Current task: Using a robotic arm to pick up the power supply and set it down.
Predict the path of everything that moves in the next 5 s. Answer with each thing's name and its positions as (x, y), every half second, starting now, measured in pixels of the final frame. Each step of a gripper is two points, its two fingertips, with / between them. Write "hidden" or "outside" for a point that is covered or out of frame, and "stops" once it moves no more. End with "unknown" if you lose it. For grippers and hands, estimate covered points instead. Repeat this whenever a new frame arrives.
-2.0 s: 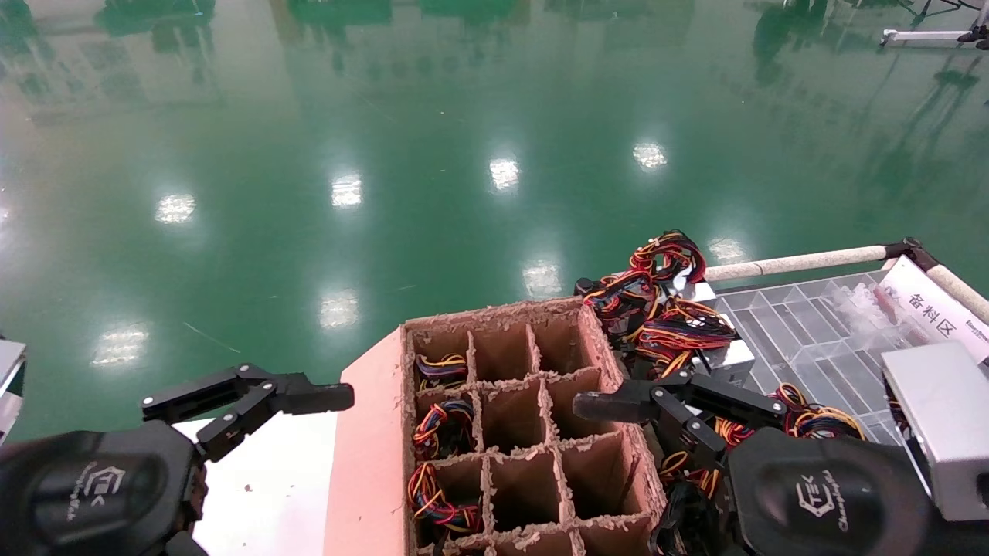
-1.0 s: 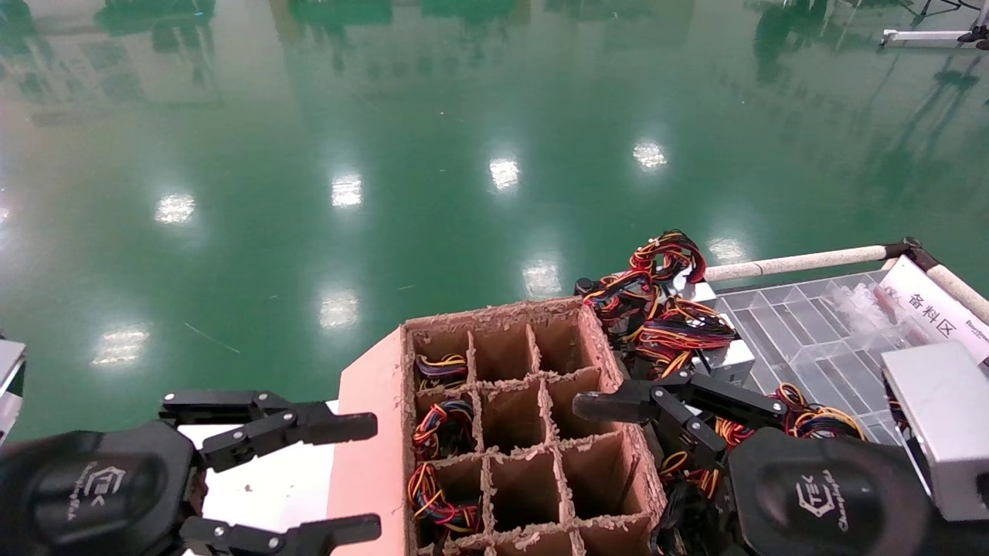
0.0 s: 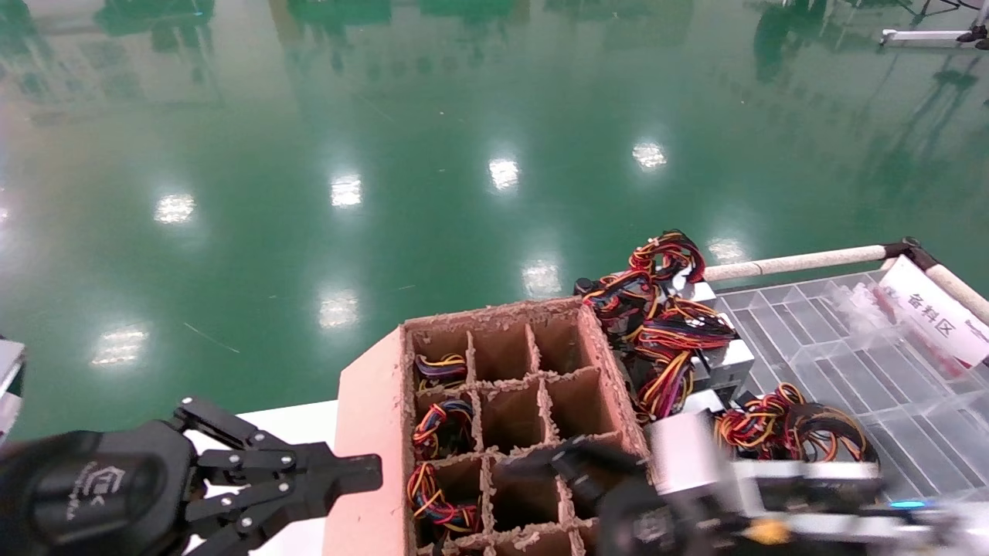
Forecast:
grey power supply with colored cables: hidden hidden hidden hidden hidden hidden (508, 435) (623, 260) (742, 183) (763, 239) (747, 254)
robot's left gripper: (380, 472)/(380, 462) (380, 476)/(380, 458) (376, 504)/(375, 434) (360, 546)/(361, 407) outside/(351, 396) stops
robot's right gripper: outside/(508, 492) outside/(457, 535) outside/(449, 554) outside outside (479, 499)/(481, 486) (531, 285)/(533, 274) (658, 78)/(663, 70) (780, 34)/(788, 27) (779, 113)/(786, 106) (768, 138)/(775, 132)

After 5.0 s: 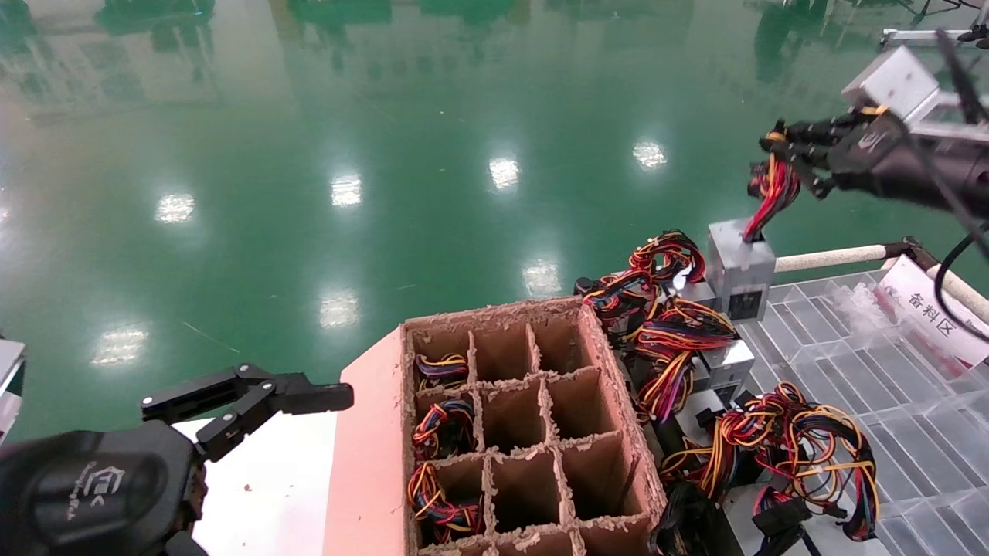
robot's right gripper: (767, 140)/(774, 134) (748, 164)/(754, 159) (754, 164)/(761, 161) (772, 167)/(779, 165) (802, 180)/(808, 180) (813, 158)/(820, 159) (787, 163)/(793, 163) (801, 176)/(808, 178) (809, 155)/(814, 157) (788, 148)/(794, 150) (797, 177)/(803, 180)

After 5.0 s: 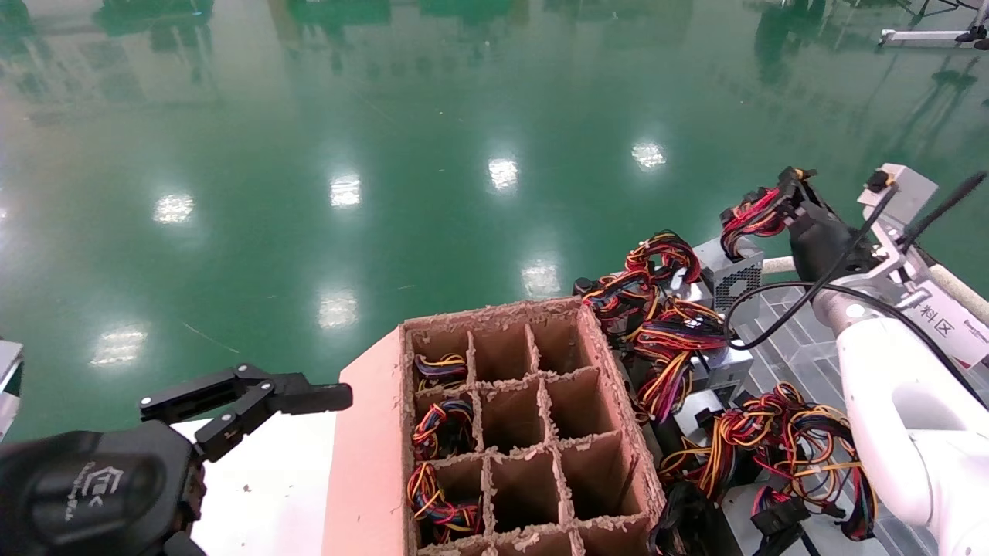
grey power supply with colored cables: (734, 259) (746, 266) (760, 281) (759, 284) (758, 287) (759, 292) (771, 307) (753, 298) stops
robot's right gripper: (795, 175)/(801, 178) (832, 204)/(838, 207) (860, 227)/(865, 230) (848, 236)/(854, 238) (855, 243)/(861, 245) (862, 252)/(868, 254) (870, 259)/(876, 262) (830, 242)/(835, 244) (807, 226)/(814, 229) (806, 226)/(825, 233) (808, 204)/(849, 218)

